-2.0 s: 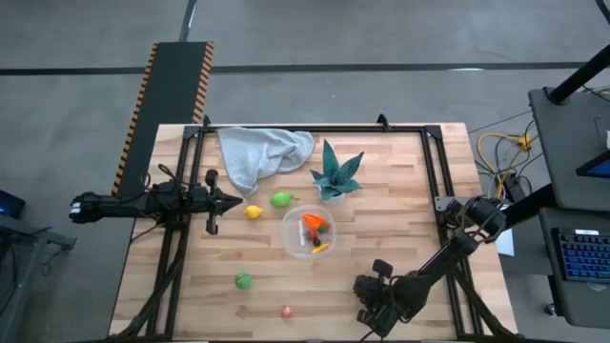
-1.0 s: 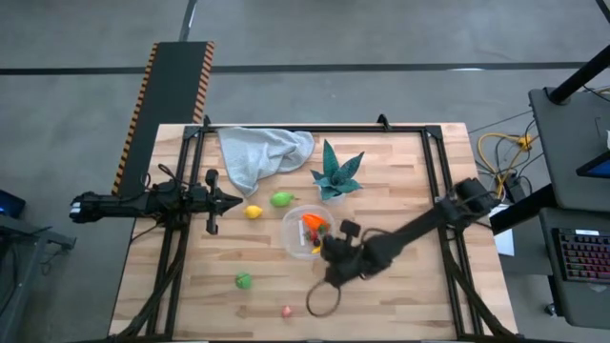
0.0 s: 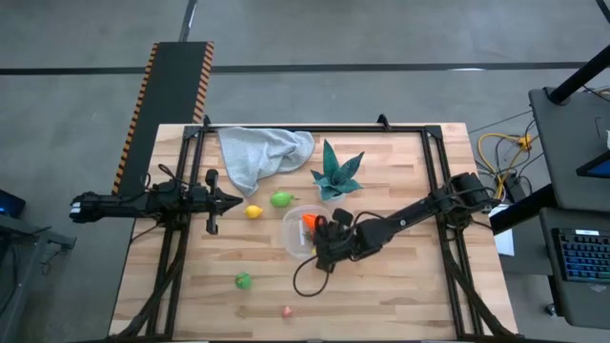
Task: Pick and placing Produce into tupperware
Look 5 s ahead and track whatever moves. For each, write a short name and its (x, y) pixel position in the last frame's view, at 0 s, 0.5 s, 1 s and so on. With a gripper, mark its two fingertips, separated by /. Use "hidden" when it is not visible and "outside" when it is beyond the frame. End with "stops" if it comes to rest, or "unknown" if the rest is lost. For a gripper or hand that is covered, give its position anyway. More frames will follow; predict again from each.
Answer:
robot's left gripper: (242, 201)/(242, 201) (242, 201)/(242, 201) (242, 201)/(242, 201) (242, 201)/(242, 201) (242, 198)/(242, 198) (242, 196)/(242, 196) (240, 191)/(240, 191) (239, 189)/(240, 191) (244, 175)/(248, 196) (251, 181)/(255, 201) (254, 195)/(256, 214)
robot's right gripper: (318, 242)/(321, 233) (306, 251)/(309, 240) (331, 265)/(331, 258) (366, 260)/(364, 255) (362, 210)/(361, 206) (383, 206)/(382, 203) (382, 211)/(382, 208) stops

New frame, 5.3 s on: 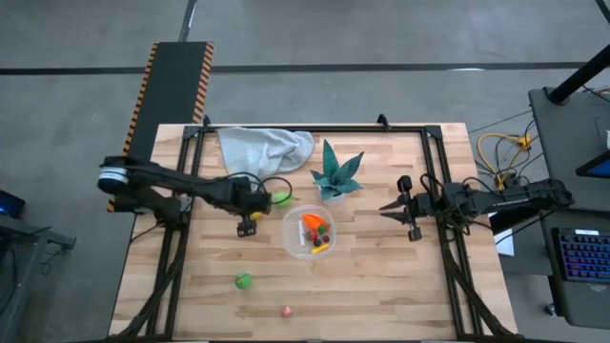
robot's left gripper: (253, 200)/(255, 219) (253, 205)/(254, 223) (257, 203)/(257, 222) (257, 206)/(258, 223) (258, 209)/(258, 220) (261, 204)/(261, 215) (281, 206)/(280, 217) (300, 214)/(297, 225) (303, 219)/(300, 229) (305, 213)/(299, 231) (300, 197)/(296, 217)

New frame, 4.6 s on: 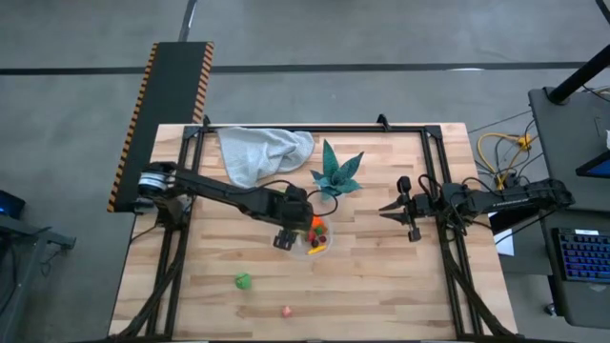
light green toy pear: hidden hidden hidden (282, 199) (282, 199) (282, 199) (281, 197) (280, 193) (276, 190) hidden (291, 232)
robot's left gripper: (305, 212)/(300, 230) (298, 193)/(295, 213) (288, 181)/(288, 201) (282, 179)/(283, 197) (283, 188)/(283, 205) (283, 191)/(282, 207) (283, 192)/(283, 204) (278, 187)/(278, 197) (278, 184)/(277, 195) (295, 211)/(292, 222) (300, 224)/(296, 236)

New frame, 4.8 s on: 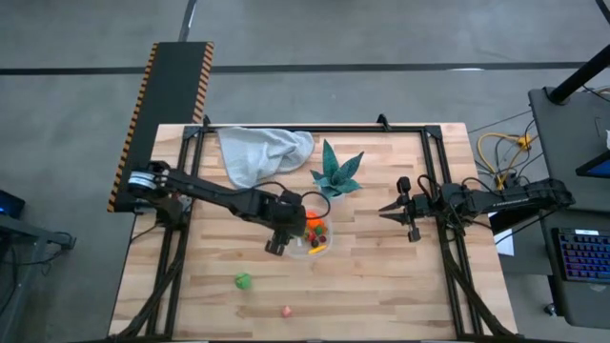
robot's left gripper: (299, 222)/(295, 233) (300, 224)/(296, 236) (302, 223)/(296, 238) (299, 218)/(294, 235) (284, 215)/(283, 234) (249, 228)/(253, 248) (227, 240)/(233, 260) (224, 264)/(231, 281) (221, 285)/(231, 300) (230, 287)/(241, 301) (231, 287)/(243, 300)

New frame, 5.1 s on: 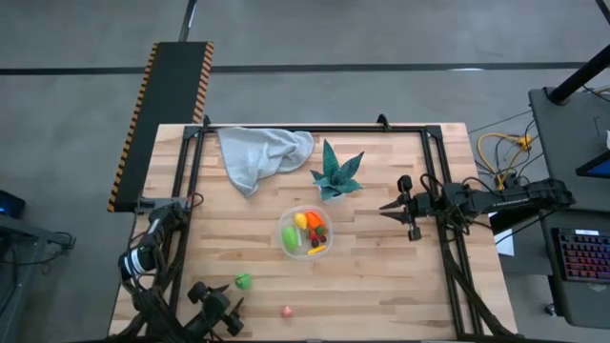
green toy gourd: (243, 281) (243, 281) (243, 281) (243, 281) (243, 281) (243, 280) (248, 263) (268, 245) (292, 227) (299, 224) (303, 235)
robot's left gripper: (231, 288)/(243, 301) (236, 285)/(247, 298) (236, 277)/(248, 290) (242, 273)/(253, 286) (243, 271)/(254, 283) (245, 272)/(252, 281) (248, 257)/(256, 266) (256, 217)/(265, 227) (293, 213)/(298, 225) (302, 214)/(304, 226) (308, 225)/(310, 238)

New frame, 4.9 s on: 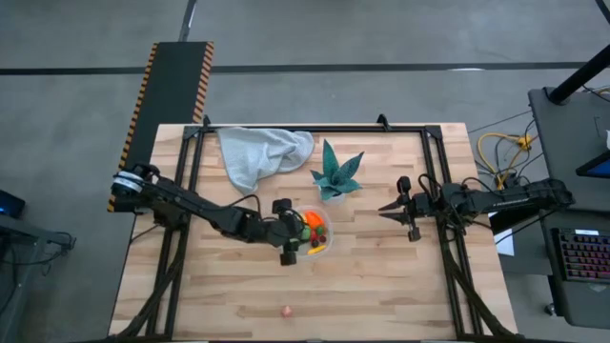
green toy gourd: (302, 233) (304, 240) (306, 244) stops
robot's left gripper: (309, 224)/(310, 236) (313, 235)/(314, 247) (314, 230)/(315, 252) (313, 230)/(312, 254) (303, 248)/(299, 273) (295, 284)/(291, 305) (290, 299)/(292, 317) (285, 299)/(294, 317) stops

